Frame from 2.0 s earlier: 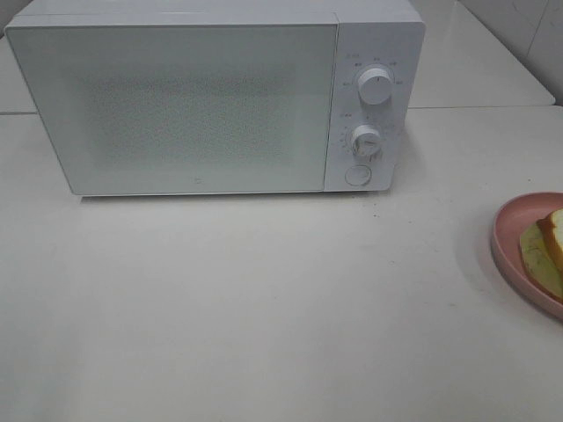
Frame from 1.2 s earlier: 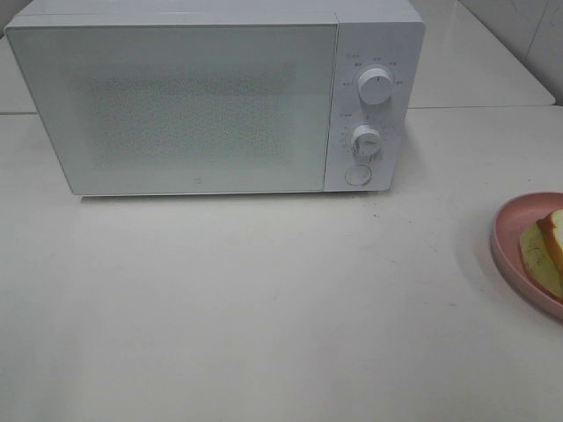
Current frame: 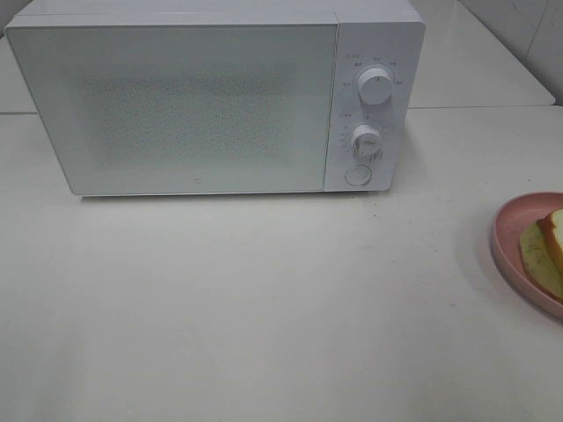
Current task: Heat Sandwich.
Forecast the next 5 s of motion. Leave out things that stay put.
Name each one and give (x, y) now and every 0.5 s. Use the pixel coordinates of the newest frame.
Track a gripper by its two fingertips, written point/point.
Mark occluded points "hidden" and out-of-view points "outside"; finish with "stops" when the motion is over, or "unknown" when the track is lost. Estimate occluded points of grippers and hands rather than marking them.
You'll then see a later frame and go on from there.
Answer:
black robot gripper: outside outside outside outside (489, 113)/(497, 102) (442, 136)/(450, 126) (404, 168)/(411, 159) (388, 179)/(395, 171) (393, 170)/(400, 165) (413, 161)/(419, 168) (415, 192)/(417, 200)

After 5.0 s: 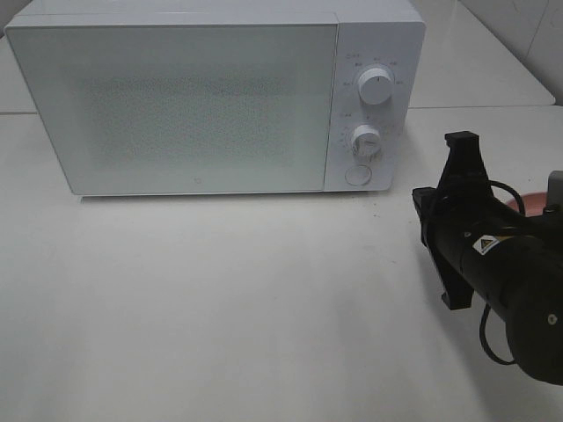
white microwave door: (183, 110) (183, 110) (183, 110) (183, 110) (183, 110) (183, 110) (169, 137) (121, 187) (91, 209) stops
black robot gripper: (415, 192)/(417, 200) (398, 202)/(400, 211) (370, 183)/(371, 192) (357, 175)/(358, 183) (354, 173)/(356, 180) (353, 172)/(355, 179) (352, 171)/(354, 178) (352, 171)/(353, 178) (351, 171)/(353, 178) (354, 171)/(355, 178) (352, 178)/(354, 184)

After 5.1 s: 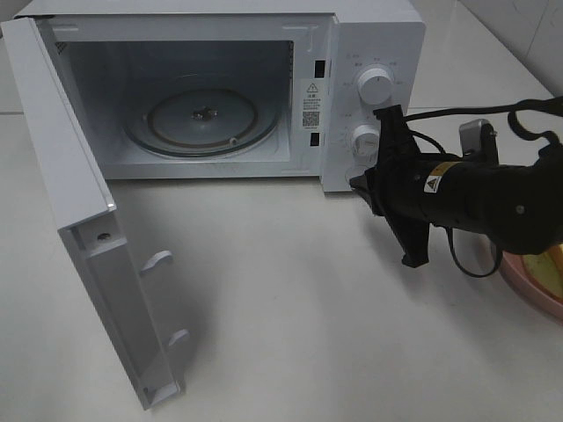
black robot gripper: (351, 180)/(354, 186) (376, 226)/(384, 229) (427, 260)/(461, 256) (450, 244)/(520, 231) (464, 235)/(555, 220) (472, 248)/(557, 233) (460, 267)/(543, 251) (454, 282)/(530, 266) (469, 286)/(521, 270) (493, 281)/(512, 271) (503, 278)/(514, 271)

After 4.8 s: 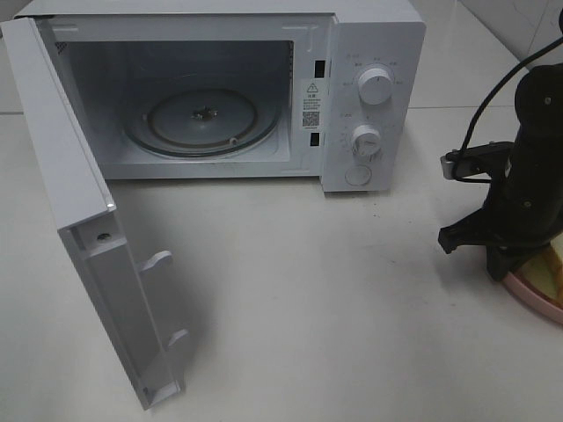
pink plate with sandwich: (561, 257) (561, 249) (561, 242) (561, 242) (561, 257) (558, 269) (538, 277) (507, 276) (460, 261) (406, 243) (360, 231)
black robot gripper: (497, 280)/(508, 273) (512, 276)/(523, 269) (527, 272)/(538, 265) (538, 280)/(549, 273) (526, 303)/(537, 295) (524, 326)/(535, 318) (518, 350)/(528, 341) (503, 362)/(511, 352) (475, 350)/(480, 339) (444, 325)/(446, 313) (422, 298)/(419, 286)

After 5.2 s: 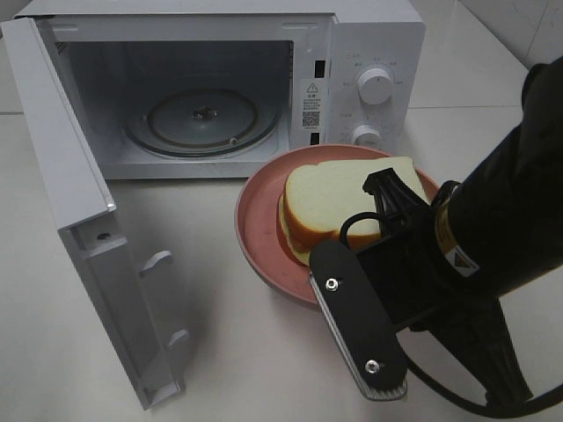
pink plate with sandwich: (341, 226) (322, 221) (324, 226) (296, 215) (269, 203) (236, 183) (212, 165) (203, 146) (199, 130) (200, 126) (197, 122)
black robot gripper: (413, 287)/(408, 275) (406, 268)/(398, 259) (411, 273)/(403, 264) (379, 260)/(371, 251) (347, 248)/(339, 239) (306, 224)/(299, 216) (274, 204)/(268, 196) (259, 186)/(254, 177) (247, 171)/(243, 161) (235, 167)/(231, 157) (225, 164)/(223, 154)

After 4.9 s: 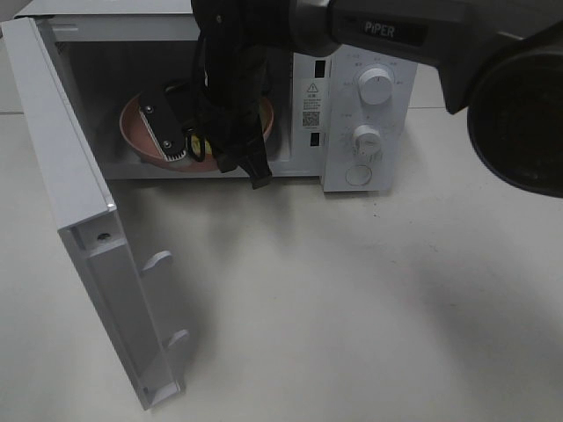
black robot gripper: (226, 164)/(223, 155) (222, 160)/(220, 150) (219, 159)/(218, 149) (216, 168)/(216, 135) (213, 165)/(213, 119) (225, 165)/(225, 109) (244, 166)/(246, 106) (270, 179)/(276, 113) (308, 191)/(324, 126) (370, 197)/(408, 140) (472, 235)/(528, 165)

